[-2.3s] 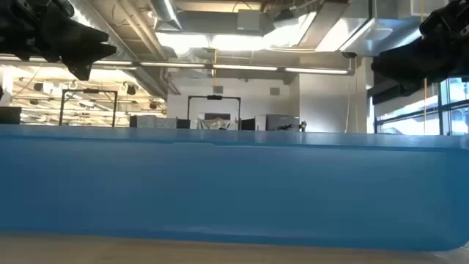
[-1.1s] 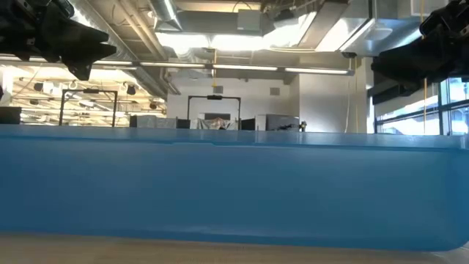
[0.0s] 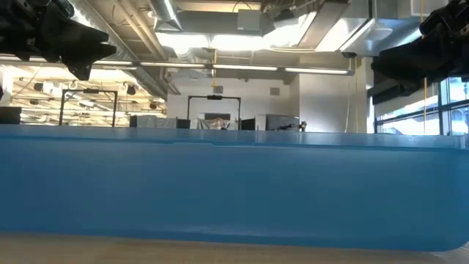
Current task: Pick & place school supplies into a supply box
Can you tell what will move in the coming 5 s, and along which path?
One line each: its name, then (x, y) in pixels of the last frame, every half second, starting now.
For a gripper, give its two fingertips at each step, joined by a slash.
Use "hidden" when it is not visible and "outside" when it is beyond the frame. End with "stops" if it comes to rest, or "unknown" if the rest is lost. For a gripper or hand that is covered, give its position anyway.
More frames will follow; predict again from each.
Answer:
robot's left gripper: (115, 49)/(107, 39) (115, 49)/(107, 39) (117, 51)/(110, 41) (124, 37)/(120, 27) (127, 42)/(130, 35) (38, 96)/(52, 98) (51, 116)/(68, 118) (50, 136)/(66, 140) (41, 166)/(59, 169) (23, 175)/(44, 177) (16, 181)/(38, 182)
robot's right gripper: (378, 58)/(370, 67) (378, 59)/(370, 68) (378, 57)/(371, 69) (371, 63)/(367, 74) stops

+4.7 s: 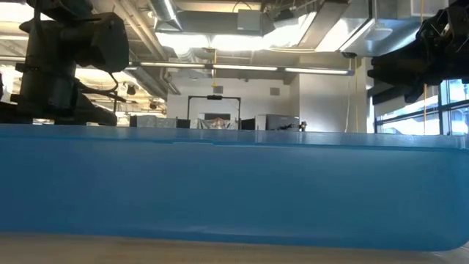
slim black pen: hidden hidden hidden hidden (168, 71) (194, 98) hidden hidden hidden hidden hidden
robot's left gripper: (17, 182)/(39, 184) (20, 181)/(36, 182) (30, 180)/(35, 181) (66, 147)/(70, 146) (175, 55)/(175, 51) (157, 141)/(156, 138) (169, 183)/(168, 180) (178, 108)/(177, 94) (194, 35)/(194, 26) (165, 74)/(166, 68) (159, 93)/(161, 88)
robot's right gripper: (370, 64)/(367, 74) (370, 64)/(367, 74) (370, 64)/(367, 74) (370, 64)/(366, 74) (370, 64)/(366, 74) (370, 64)/(367, 74) (370, 64)/(367, 74) (370, 63)/(367, 75) (363, 89)/(363, 97) (357, 132)/(363, 138) (366, 164)/(372, 166)

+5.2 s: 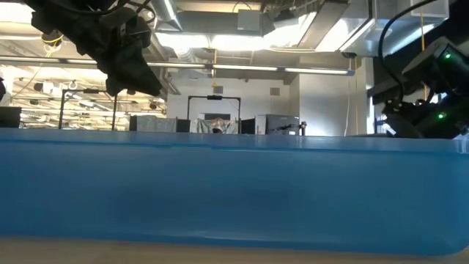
yellow pen: hidden hidden hidden hidden hidden hidden hidden (279, 61) (222, 39) (181, 22) (171, 50)
robot's left gripper: (160, 93)/(161, 89) (160, 93)/(161, 89) (160, 93)/(161, 89) (156, 97)/(157, 94) (153, 100)/(154, 97) (149, 104)/(150, 101) (148, 107)/(148, 104) (138, 118)/(138, 116) (116, 130)/(114, 128) stops
robot's right gripper: (369, 170)/(376, 172) (376, 182)/(381, 182) (380, 184)/(382, 184) (379, 184)/(382, 184) (376, 180)/(379, 180) (359, 166)/(361, 167) (326, 105)/(327, 109) (280, 63)/(282, 67) (227, 37)/(227, 42) (197, 12)/(196, 22) (203, 53)/(200, 66)

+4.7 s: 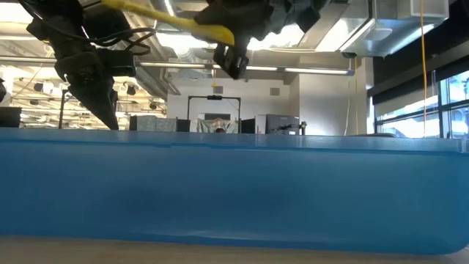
yellow pen: (170, 20) (171, 70) (215, 133) (229, 136) hidden hidden hidden hidden hidden hidden hidden
robot's left gripper: (118, 129)/(116, 128) (118, 129)/(117, 128) (119, 129)/(117, 128) (126, 127)/(126, 125) stops
robot's right gripper: (199, 21)/(196, 34) (214, 71)/(211, 84) (247, 130)/(245, 138) (259, 128)/(256, 137) (259, 127)/(255, 136) (263, 126)/(257, 140) (276, 125)/(282, 133) (339, 147)/(344, 146) (382, 177)/(386, 173) (388, 190)/(392, 186) (390, 192)/(392, 190)

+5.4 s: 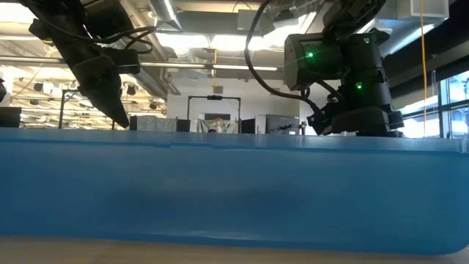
clear pen with black grip: hidden hidden (271, 109) (237, 80) (245, 111) (246, 138) (243, 138) hidden hidden hidden hidden
robot's left gripper: (128, 126)/(128, 125) (127, 126)/(127, 125) (127, 126)/(127, 125) (127, 126)/(127, 125) (128, 126)/(128, 125) (128, 126)/(128, 125) (128, 126)/(128, 125) (124, 124)/(121, 122) (123, 110)/(115, 110) (104, 138)/(92, 139) (108, 142)/(97, 143)
robot's right gripper: (390, 192)/(392, 191) (356, 173)/(357, 172) (264, 101)/(266, 105) (245, 76)/(246, 84) (258, 130)/(259, 136) (263, 157)/(263, 162) (263, 156)/(262, 163) (280, 162)/(279, 171) (251, 110)/(251, 127) (249, 109)/(251, 120) (243, 110)/(246, 121)

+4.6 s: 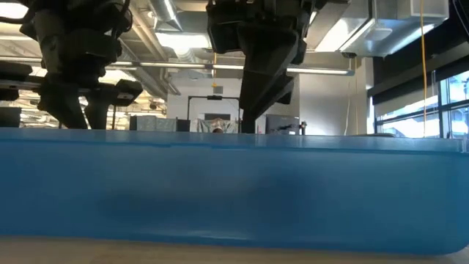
yellow pen: hidden hidden hidden hidden hidden hidden (89, 129) (88, 110) (158, 53) (185, 55) (184, 124)
robot's left gripper: (102, 142)/(91, 143) (110, 142)/(96, 144) (114, 144)/(90, 145) (108, 176)/(81, 180) (92, 185)/(76, 186) (98, 172)/(91, 172) (107, 139)/(101, 138) (110, 111)/(103, 108) (183, 56)/(179, 51) (222, 23)/(220, 15) (212, 138)/(209, 133)
robot's right gripper: (247, 108)/(249, 120) (242, 110)/(246, 121) (243, 111)/(246, 121) (241, 112)/(244, 122) (241, 112)/(244, 122) (246, 115)/(249, 124) (258, 111)/(259, 115) (271, 112)/(272, 115) (307, 127)/(311, 132) (312, 132)/(316, 137) (311, 130)/(315, 135)

